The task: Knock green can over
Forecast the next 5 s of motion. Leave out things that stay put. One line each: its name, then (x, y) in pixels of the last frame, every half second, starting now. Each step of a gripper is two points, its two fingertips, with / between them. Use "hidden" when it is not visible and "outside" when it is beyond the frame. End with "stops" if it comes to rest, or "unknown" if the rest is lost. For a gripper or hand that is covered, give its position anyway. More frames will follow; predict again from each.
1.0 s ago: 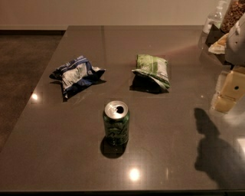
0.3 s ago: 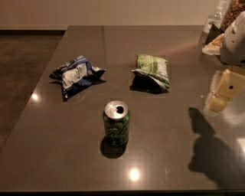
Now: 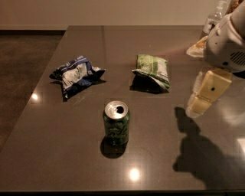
green soda can: (116, 123) (116, 123) (116, 123) (116, 123) (116, 123) (119, 120) (126, 113) (134, 105) (152, 99) (156, 105) (157, 110)
robot gripper: (191, 115)/(187, 53) (159, 129)/(159, 61) (136, 142)/(137, 71) (122, 151)/(121, 80) (116, 148)/(115, 87) (115, 139)/(115, 91) (122, 126)/(122, 87) (129, 113)/(130, 83) (145, 103)/(146, 77) (150, 110)/(150, 84) (150, 117)/(150, 90)

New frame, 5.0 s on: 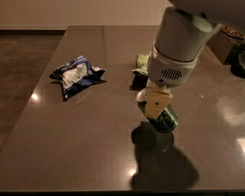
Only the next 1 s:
green soda can: (157, 110) (154, 114) (150, 115)
robot gripper: (150, 117)/(150, 90) (146, 121)/(146, 94) (142, 122)/(143, 96)

